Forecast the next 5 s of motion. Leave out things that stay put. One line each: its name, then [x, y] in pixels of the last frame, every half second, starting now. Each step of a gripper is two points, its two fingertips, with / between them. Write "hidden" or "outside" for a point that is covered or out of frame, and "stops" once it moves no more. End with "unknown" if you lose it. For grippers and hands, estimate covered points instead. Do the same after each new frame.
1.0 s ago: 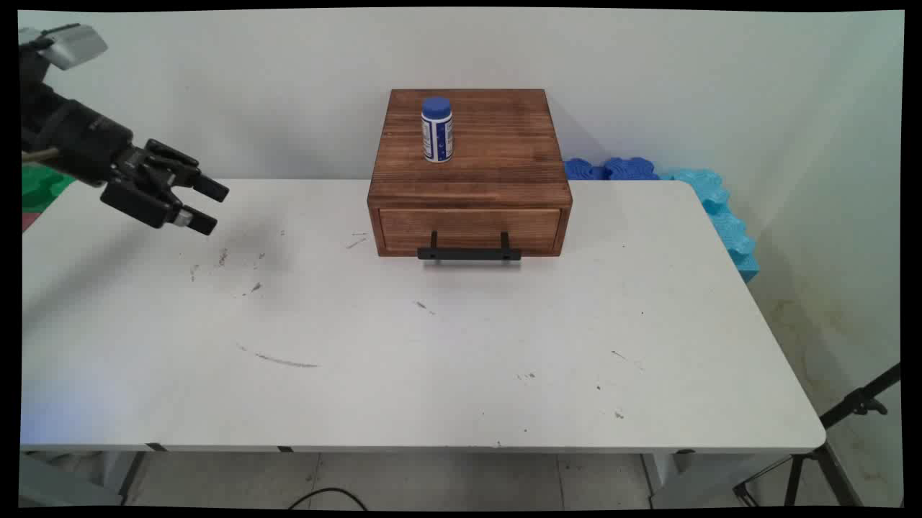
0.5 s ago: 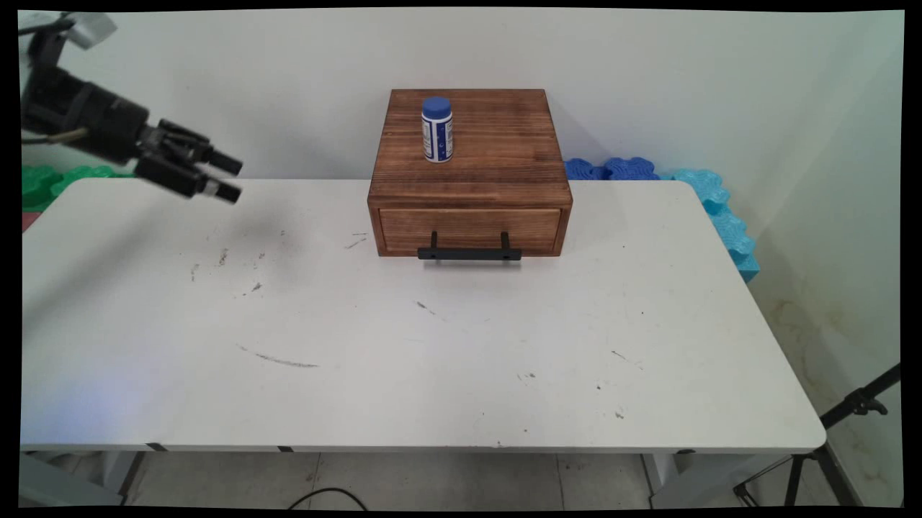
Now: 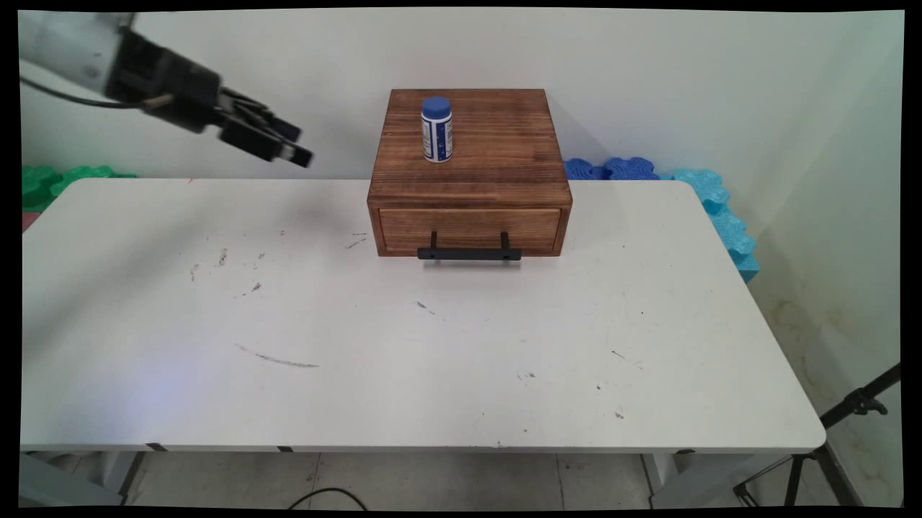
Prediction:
wooden drawer with black handle: [470, 230] [470, 230] [470, 230] [470, 230] [470, 230] [470, 230] [470, 230] [470, 232] [470, 237] [470, 245] [470, 254]
black robot gripper: [310, 160]/[300, 135] [372, 186]/[364, 153] [434, 212]/[428, 172] [449, 248]/[450, 204] [457, 274]/[458, 228] [462, 288]/[463, 244] [467, 296]/[466, 253] [472, 304]/[471, 261] [476, 318]/[473, 272] [476, 337]/[473, 288] [475, 360]/[473, 308]

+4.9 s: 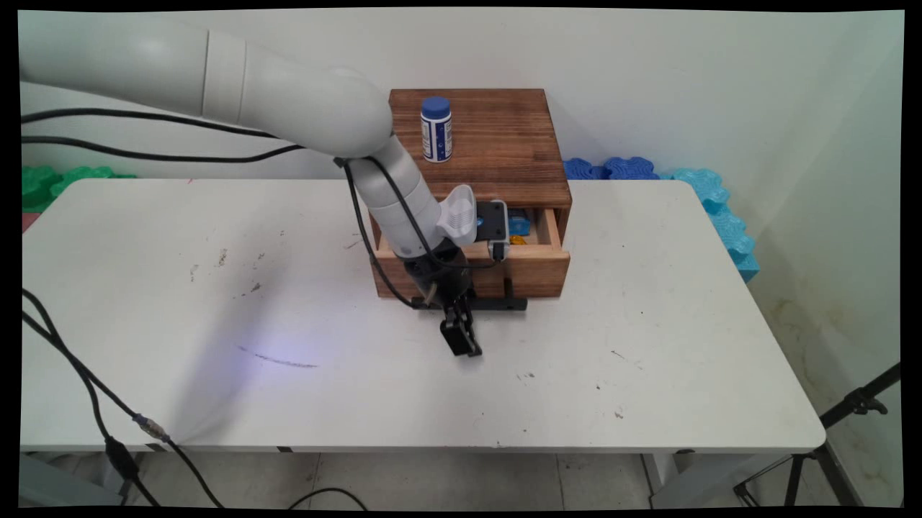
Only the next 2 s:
wooden drawer with black handle: [470, 252] [470, 261] [470, 270] [470, 276] [471, 284]
light blue box: [494, 224] [495, 238] [497, 252] [498, 263] [500, 273]
small yellow packet: [514, 245] [516, 262] [517, 279] [518, 291] [520, 304]
black robot gripper: [475, 354]/[473, 302] [475, 377]/[473, 322] [474, 400]/[473, 343] [473, 418]/[471, 360] [471, 440]/[470, 377]

